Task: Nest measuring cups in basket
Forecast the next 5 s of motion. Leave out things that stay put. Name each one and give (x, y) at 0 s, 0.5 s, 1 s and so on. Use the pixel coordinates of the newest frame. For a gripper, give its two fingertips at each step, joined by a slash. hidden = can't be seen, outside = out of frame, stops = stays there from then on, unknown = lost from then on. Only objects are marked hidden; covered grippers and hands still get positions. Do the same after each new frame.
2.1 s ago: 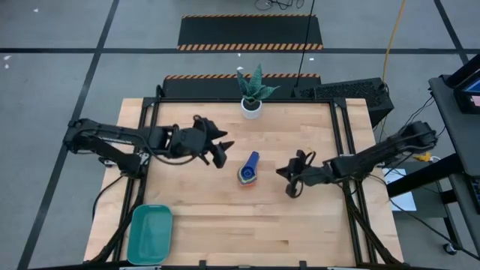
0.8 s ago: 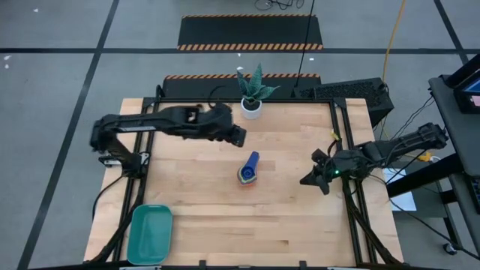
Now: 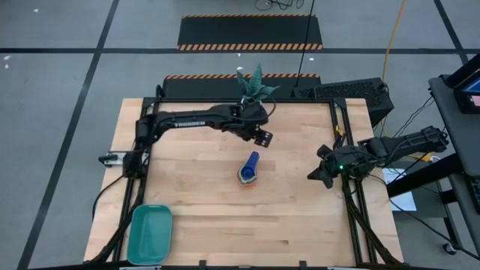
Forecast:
robot's left gripper: (253, 136)/(262, 140) (242, 139)/(256, 144) (247, 146)/(260, 152) (244, 142)/(255, 146) (246, 149)/(255, 153) (248, 155)/(257, 160) (250, 158)/(259, 163) (256, 158)/(269, 166) (252, 160)/(264, 171) stops

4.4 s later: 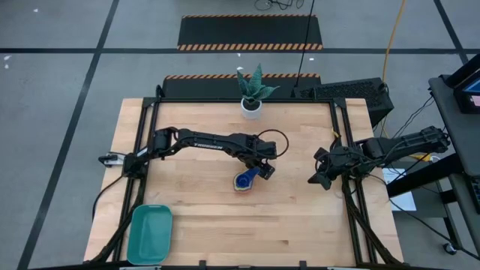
nested stack of colorful measuring cups: (246, 179) (246, 179) (246, 179) (245, 179) (245, 179) (242, 179) (234, 178) (222, 177) (208, 184) (189, 198) (158, 208)
robot's left gripper: (251, 161)/(263, 171) (252, 161)/(263, 171) (253, 163)/(262, 170) (255, 165)/(260, 170) (255, 166)/(260, 170) (251, 166)/(256, 170) (244, 166)/(249, 170) (234, 162)/(239, 166) (214, 165)/(219, 169) (204, 182)/(210, 186) (167, 184)/(174, 186)

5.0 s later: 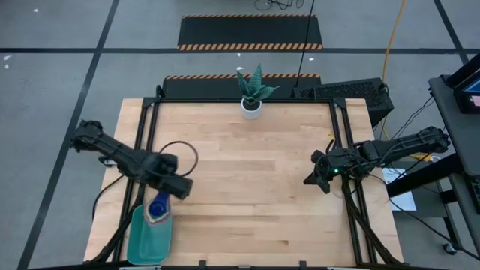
nested stack of colorful measuring cups: (158, 208) (146, 226) (148, 232) (145, 238) (151, 243) stops
robot's left gripper: (167, 184)/(174, 186) (154, 199)/(161, 201) (156, 207)/(163, 209) (153, 214)/(159, 216) (160, 218)/(166, 221) (160, 219)/(169, 223) (154, 221)/(162, 224) (153, 205)/(162, 208) (161, 188)/(168, 192) (172, 179)/(175, 182) (179, 170)/(180, 172)
robot's right gripper: (304, 183)/(304, 183) (299, 176)/(299, 176) (297, 175)/(298, 175) (296, 173)/(297, 173) (296, 173)/(297, 173) (295, 173)/(296, 173) (295, 173)/(295, 173) (294, 173)/(295, 173) (291, 171)/(291, 171) stops

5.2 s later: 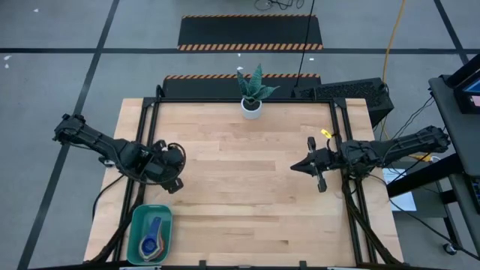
robot's left gripper: (182, 165)/(183, 167) (194, 153)/(194, 154) (205, 145)/(205, 145) (214, 145)/(214, 146) (214, 151)/(214, 151) (215, 146)/(215, 146) (212, 138)/(212, 139) (212, 137)/(212, 137) (212, 137)/(212, 137) (206, 138)/(206, 138) (200, 140)/(200, 140)
robot's right gripper: (291, 168)/(291, 168) (307, 162)/(307, 162) (299, 165)/(299, 165) (297, 168)/(297, 168) (297, 168)/(297, 168) (300, 158)/(300, 158) (300, 156)/(300, 156) (301, 151)/(301, 151) (300, 157)/(300, 157) stops

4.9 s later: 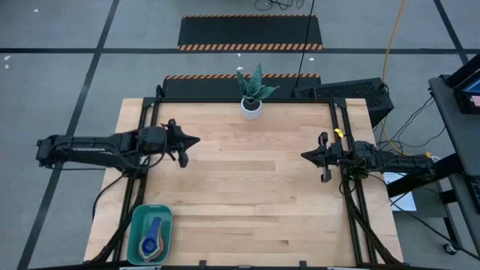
robot's left gripper: (201, 139)/(201, 139) (197, 148)/(197, 148) (194, 154)/(194, 154) (190, 152)/(190, 152) stops

